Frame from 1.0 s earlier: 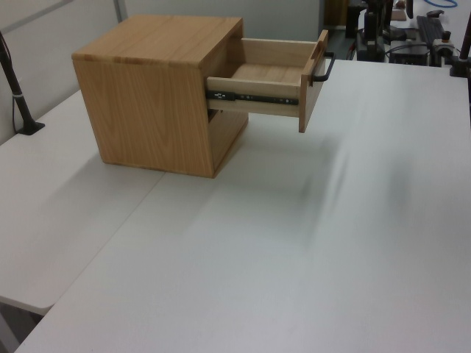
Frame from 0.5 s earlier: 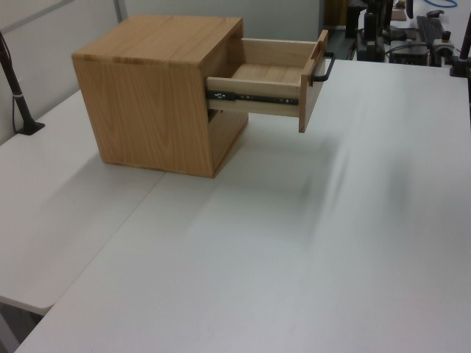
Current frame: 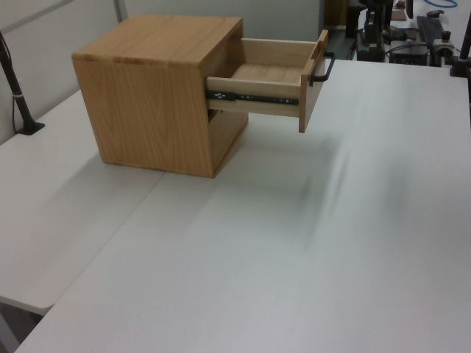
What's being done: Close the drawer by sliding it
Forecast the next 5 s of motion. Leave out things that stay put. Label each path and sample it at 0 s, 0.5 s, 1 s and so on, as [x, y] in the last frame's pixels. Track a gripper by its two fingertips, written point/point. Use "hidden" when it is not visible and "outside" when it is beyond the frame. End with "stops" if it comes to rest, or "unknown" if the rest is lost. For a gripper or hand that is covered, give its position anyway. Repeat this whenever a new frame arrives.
wooden drawer with black handle: [268, 79] [268, 79] [263, 79] [251, 77] [232, 76] [205, 74] [186, 72] [180, 71] stops
gripper: [377, 48]/[375, 55] [366, 64]/[365, 66] [346, 73]/[345, 75] [323, 72]/[321, 74] [300, 70]/[298, 71] [265, 74]/[264, 75] [248, 70]/[246, 71] [243, 65]/[242, 66] [255, 54]/[254, 55] [334, 57]/[323, 66] [366, 48]/[356, 58]

